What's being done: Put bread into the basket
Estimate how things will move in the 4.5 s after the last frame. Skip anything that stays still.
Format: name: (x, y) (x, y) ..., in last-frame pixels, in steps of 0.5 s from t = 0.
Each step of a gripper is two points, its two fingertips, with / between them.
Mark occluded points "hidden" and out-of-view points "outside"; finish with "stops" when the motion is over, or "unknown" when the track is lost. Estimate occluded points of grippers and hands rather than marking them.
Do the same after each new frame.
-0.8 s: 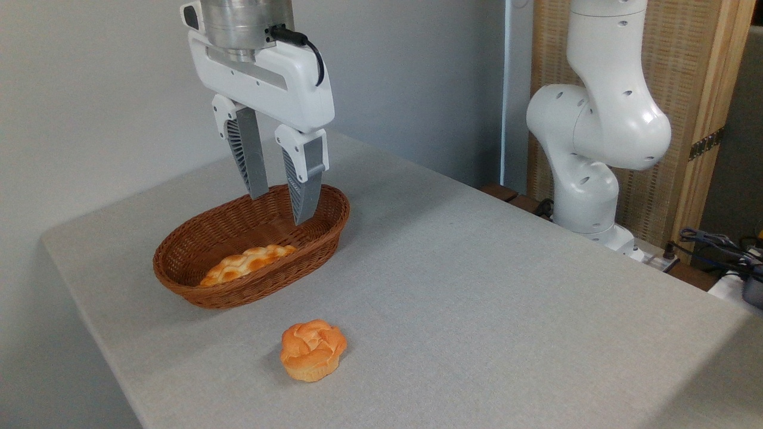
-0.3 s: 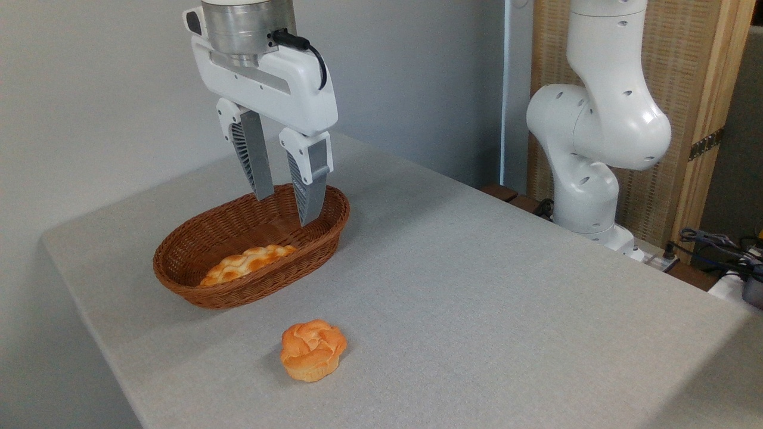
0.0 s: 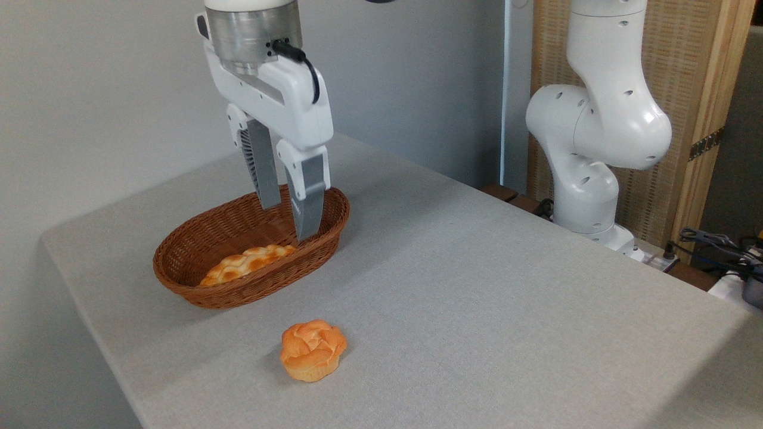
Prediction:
round orange bread bun: (314, 350) (314, 350) (314, 350) (314, 351) (308, 342) (286, 296) (244, 226) (236, 223) stops
white gripper with gray fingers: (268, 209)/(302, 240) (293, 274)/(309, 309) (309, 324)/(315, 362) (312, 343)/(317, 375) (307, 336)/(311, 355) (283, 287)/(290, 303) (239, 217)/(252, 230) (225, 209)/(242, 228) (240, 210)/(273, 234) (257, 208)/(300, 231)

